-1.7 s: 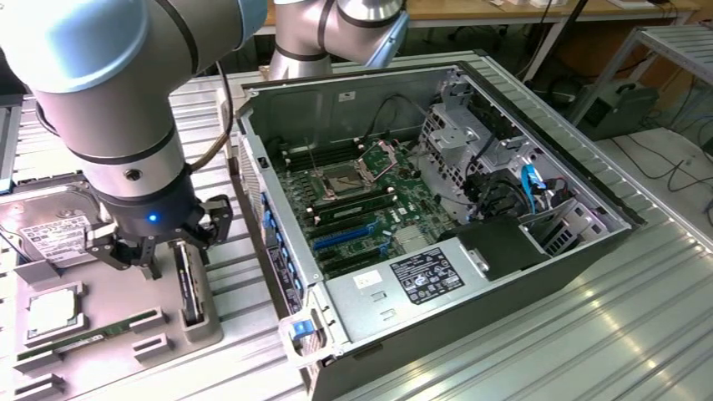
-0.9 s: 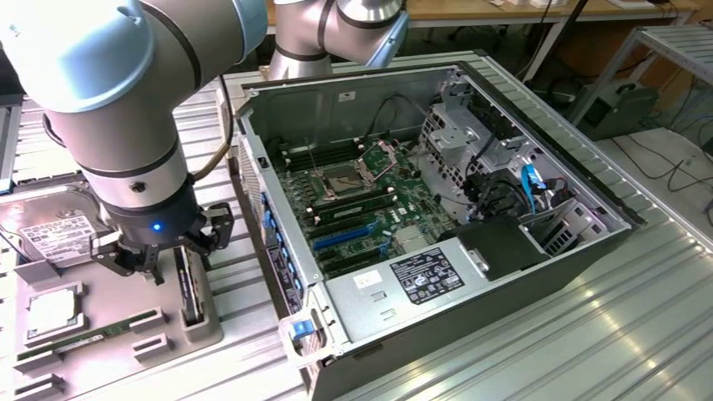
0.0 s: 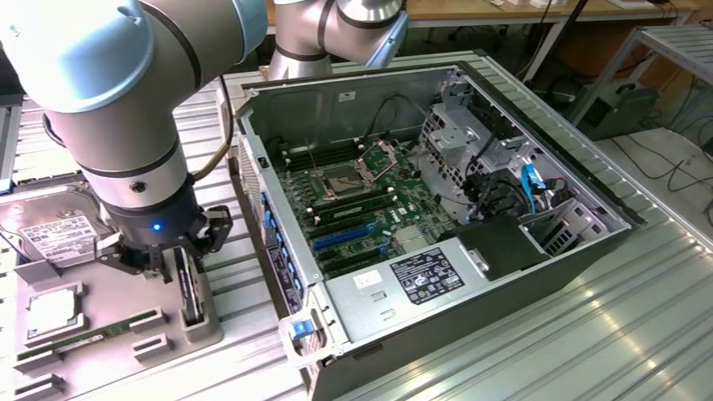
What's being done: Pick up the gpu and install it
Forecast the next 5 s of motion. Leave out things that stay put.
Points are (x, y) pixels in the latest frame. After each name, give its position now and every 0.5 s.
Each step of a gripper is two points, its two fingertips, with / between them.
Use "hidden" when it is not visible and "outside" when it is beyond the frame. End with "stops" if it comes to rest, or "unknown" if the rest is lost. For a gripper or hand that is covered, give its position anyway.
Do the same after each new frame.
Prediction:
graphics card: (186, 277) (186, 277) (186, 277) (186, 277) (186, 277) (186, 277) (186, 277) (185, 275) (182, 269) (178, 263) (175, 258)
gripper: (200, 267)/(170, 276) (197, 268)/(173, 275) (197, 268)/(173, 275) (197, 268)/(173, 275) (194, 269)/(176, 274) (193, 270)/(177, 274) (193, 270)/(177, 274) (193, 270)/(177, 274) (192, 266)/(176, 271) (189, 260)/(173, 265) (187, 253)/(170, 257)

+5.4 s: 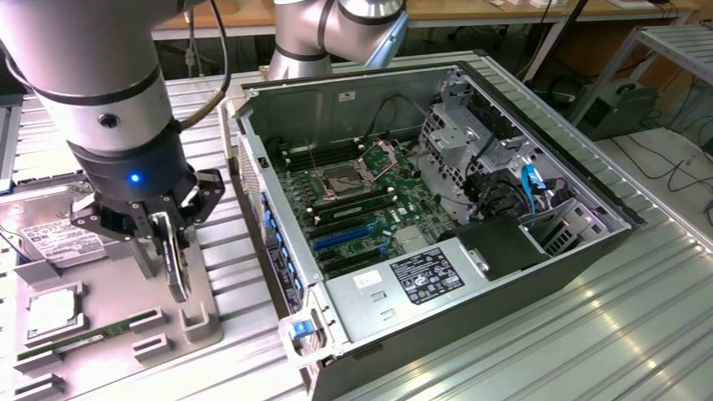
graphics card: (173, 253) (169, 246) (166, 239) (163, 231) (159, 221) (155, 211) (150, 202) (146, 190) (142, 180) (139, 172) (136, 163)
gripper: (183, 242)/(165, 247) (180, 235)/(162, 240) (177, 228)/(159, 233) (175, 222)/(156, 227) (172, 213)/(152, 217) (168, 203)/(147, 208) (164, 192)/(143, 197) (159, 179)/(137, 184) (156, 170)/(133, 174) (152, 160)/(128, 164) (149, 153)/(125, 157)

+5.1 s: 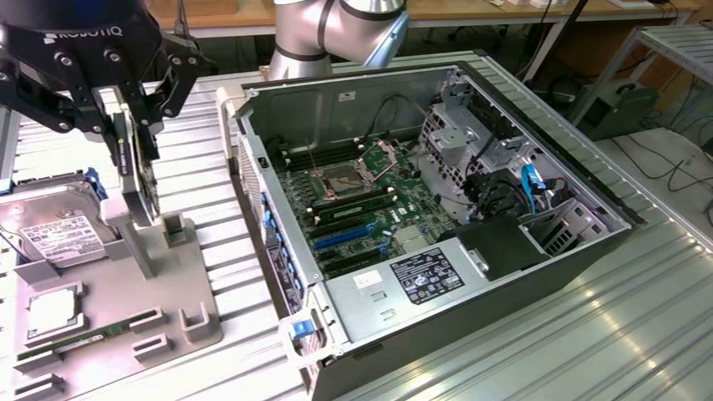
graphics card: (135, 162) (153, 160) (174, 154) (194, 148) (209, 145) (223, 142) (236, 139) (249, 137) (261, 134) (275, 131) (288, 129)
gripper: (149, 153)/(125, 157) (164, 150)/(141, 154) (188, 146)/(166, 150) (203, 144)/(181, 148) (219, 141)/(197, 145) (230, 139)/(209, 143) (244, 137)/(223, 140) (254, 135)/(234, 139) (264, 133)/(244, 137) (280, 131)/(261, 134) (291, 129)/(273, 132)

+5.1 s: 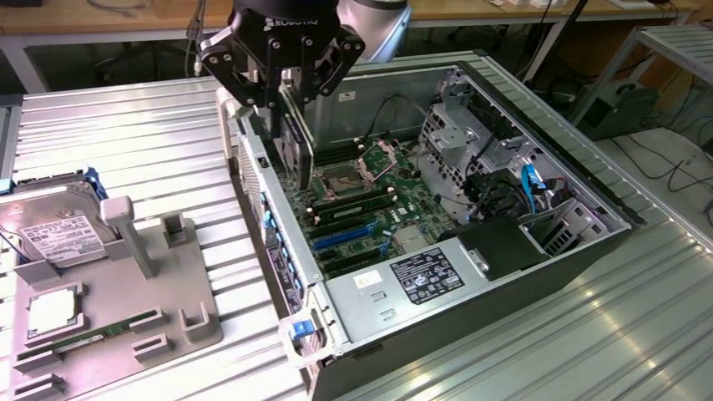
graphics card: (291, 128) (302, 126) (314, 124) (327, 122) (341, 120) (354, 118) (364, 116) (371, 115) (379, 114) (386, 113) (395, 112)
gripper: (294, 128)/(275, 131) (305, 126)/(287, 130) (316, 124)/(299, 128) (327, 122)/(310, 126) (344, 120)/(327, 123) (355, 118)/(339, 121) (363, 117)/(347, 119) (370, 115)/(354, 118) (380, 114)/(364, 117) (386, 113)/(372, 115) (394, 112)/(379, 114)

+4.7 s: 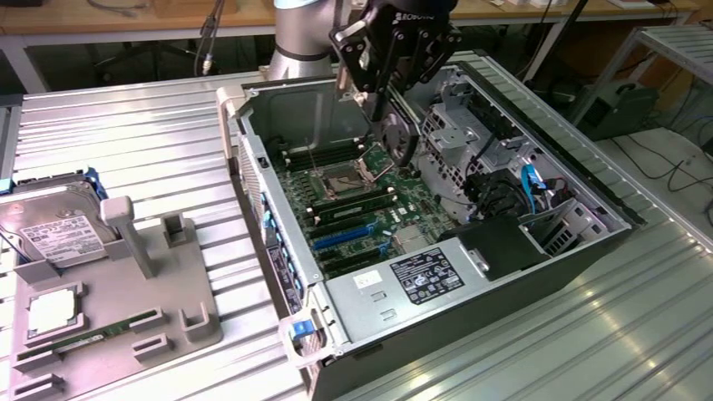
graphics card: (389, 113) (399, 111) (409, 109) (418, 107) stops
gripper: (390, 112)/(375, 115) (399, 111)/(385, 113) (408, 110)/(394, 112) (417, 108)/(404, 111) (424, 107)/(410, 110) stops

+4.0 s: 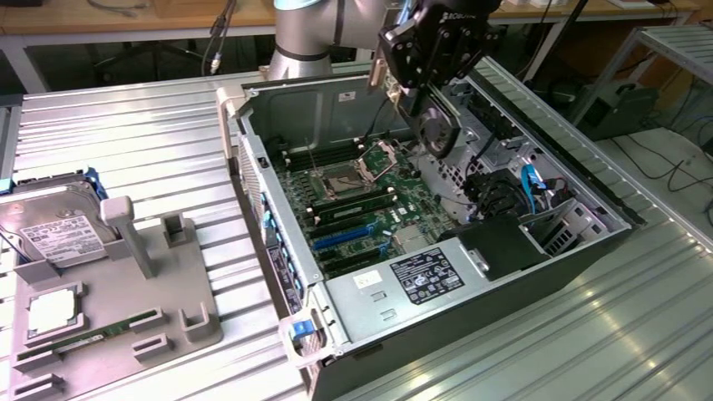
graphics card: (423, 106) (422, 105) (421, 105) (419, 104) (418, 104) (416, 102) (413, 102) (411, 101) stops

